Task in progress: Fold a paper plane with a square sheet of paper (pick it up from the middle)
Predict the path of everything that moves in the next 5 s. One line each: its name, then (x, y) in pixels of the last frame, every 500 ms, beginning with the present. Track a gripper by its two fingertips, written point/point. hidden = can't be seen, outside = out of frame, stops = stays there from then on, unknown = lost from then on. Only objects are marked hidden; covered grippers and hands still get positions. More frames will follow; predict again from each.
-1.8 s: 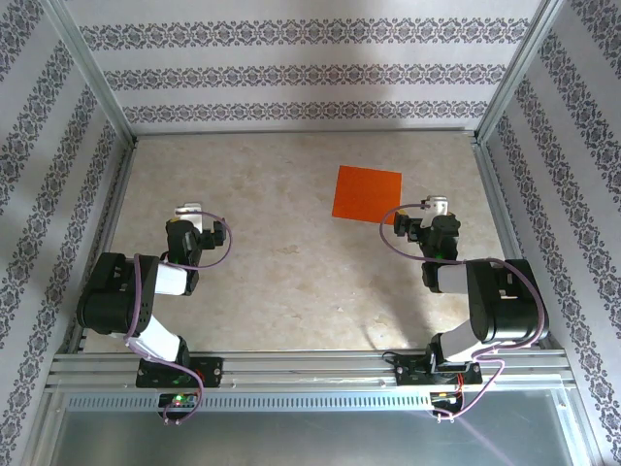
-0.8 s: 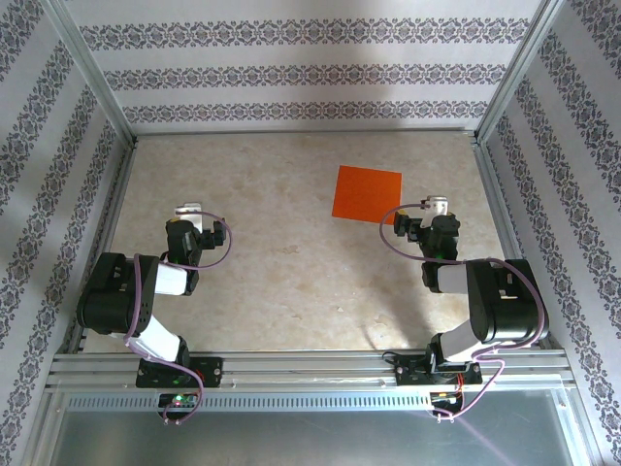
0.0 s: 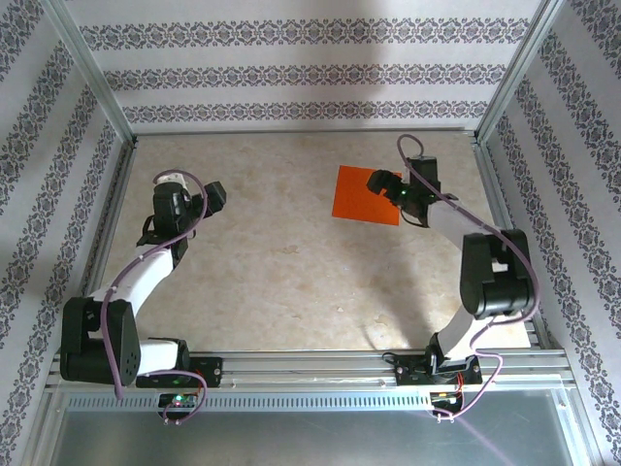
orange paper sheet: (367, 194) (348, 211) (330, 227) (311, 244) (306, 248) (301, 252) (301, 252) (301, 252) (300, 252) (298, 248) (307, 236)
robot's left gripper: (187, 198)/(217, 187) (206, 211)/(231, 199) (211, 215)/(236, 203) (216, 212)/(240, 199) (229, 218)/(256, 206) (278, 243)/(311, 243) (290, 251)/(317, 253) (290, 252)/(313, 255) (292, 253)/(313, 255) (292, 252)/(304, 253) (302, 224)/(310, 222)
robot's right gripper: (373, 182)/(396, 196) (352, 185)/(376, 198) (345, 195)/(369, 210) (296, 235)/(322, 250) (308, 208)/(333, 225) (366, 218)/(394, 233) (366, 219)/(394, 235) (364, 221)/(392, 236) (364, 221)/(391, 237) (364, 221)/(391, 237) (363, 213)/(389, 229)

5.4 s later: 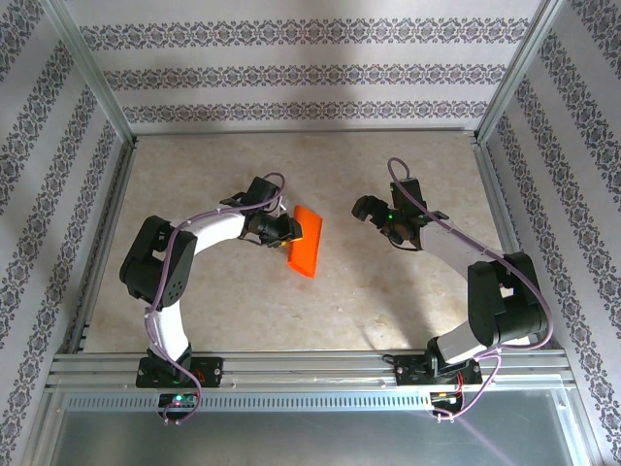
robot's left gripper: (294, 240)/(301, 238) (285, 247)/(292, 244) (284, 247)/(291, 245) (284, 247)/(291, 246) (284, 247)/(291, 246) (284, 248)/(291, 246) (284, 248)/(291, 246) (273, 246)/(285, 243) (288, 232)/(296, 228) (295, 243)/(301, 240) (293, 248)/(299, 246)
robot's right gripper: (358, 211)/(383, 227) (357, 212)/(382, 228) (357, 214)/(381, 231) (354, 216)/(379, 232) (330, 229)/(344, 237) (304, 241)/(306, 242) (306, 247)/(307, 248) stops

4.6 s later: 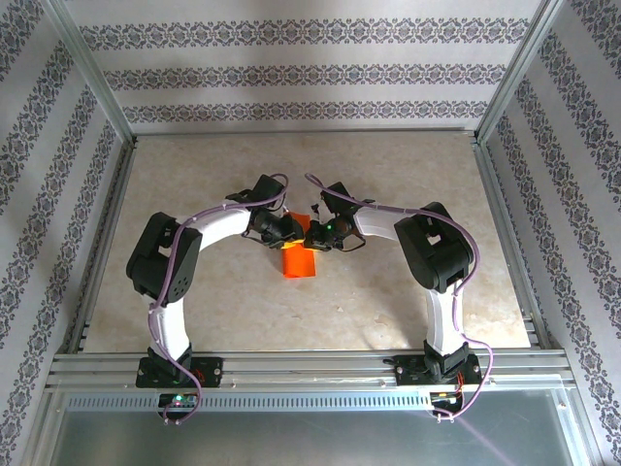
robot's left gripper: (296, 244)/(302, 241) (292, 250)/(297, 248) (287, 252)/(292, 250) (269, 247)/(274, 245) (288, 258)/(292, 257) (267, 266)/(270, 264) (289, 265)/(291, 263) (278, 273)/(280, 272) (287, 259)/(289, 257) (282, 270)/(284, 269) (288, 274)/(290, 273)

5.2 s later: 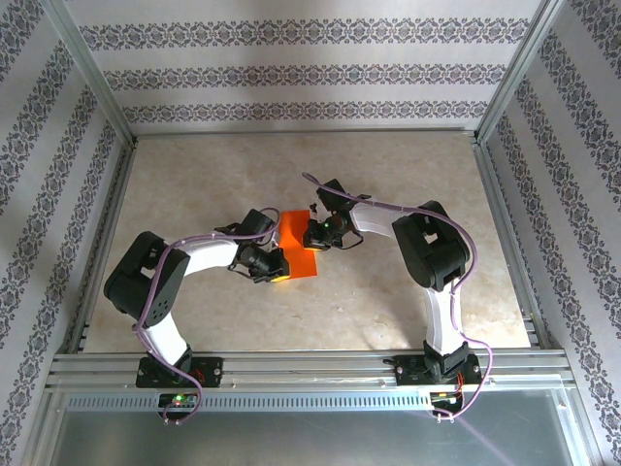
robot's left gripper: (286, 278)/(288, 277) (284, 252)/(287, 251) (289, 243)/(291, 241) (275, 238)/(277, 237) (289, 225)/(291, 224) (276, 227)/(278, 225) (275, 218)/(277, 217) (279, 226)/(281, 224) (269, 219)/(272, 217) (284, 236)/(286, 235) (285, 238)/(286, 237)

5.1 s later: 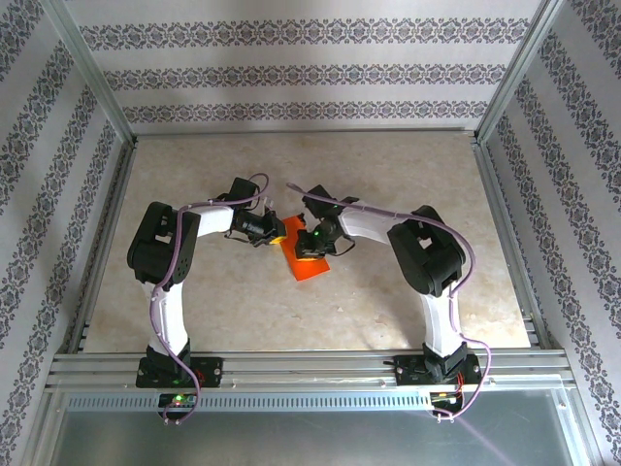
robot's left gripper: (285, 238)/(286, 237) (285, 237)/(286, 236) (285, 237)/(286, 236) (284, 236)/(286, 235) (282, 227)/(290, 223) (286, 242)/(291, 239) (291, 238)/(296, 236) (291, 234)/(296, 232) (286, 240)/(290, 238) stops
robot's right gripper: (300, 258)/(302, 258) (290, 261)/(291, 261) (293, 269)/(294, 269) (299, 286)/(300, 286) (320, 240)/(329, 243) (323, 241)/(334, 245) (325, 259)/(335, 264) (322, 263)/(331, 267) (323, 263)/(331, 267) (321, 265)/(330, 269) (319, 264)/(325, 267)

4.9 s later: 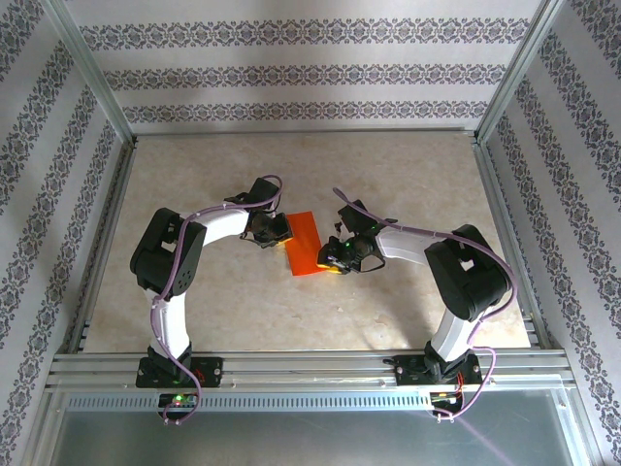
robot's left gripper: (286, 240)/(289, 239) (286, 240)/(289, 239) (286, 240)/(292, 237) (296, 229)/(306, 223) (305, 235)/(313, 229) (299, 238)/(306, 234) (299, 239)/(304, 236) stops
robot's right gripper: (319, 265)/(326, 268) (319, 265)/(324, 268) (323, 265)/(323, 265) (330, 268)/(330, 269) (331, 267)/(331, 267) (332, 267)/(332, 267) (328, 264)/(328, 264) (313, 256)/(313, 256) (307, 254)/(307, 254) stops

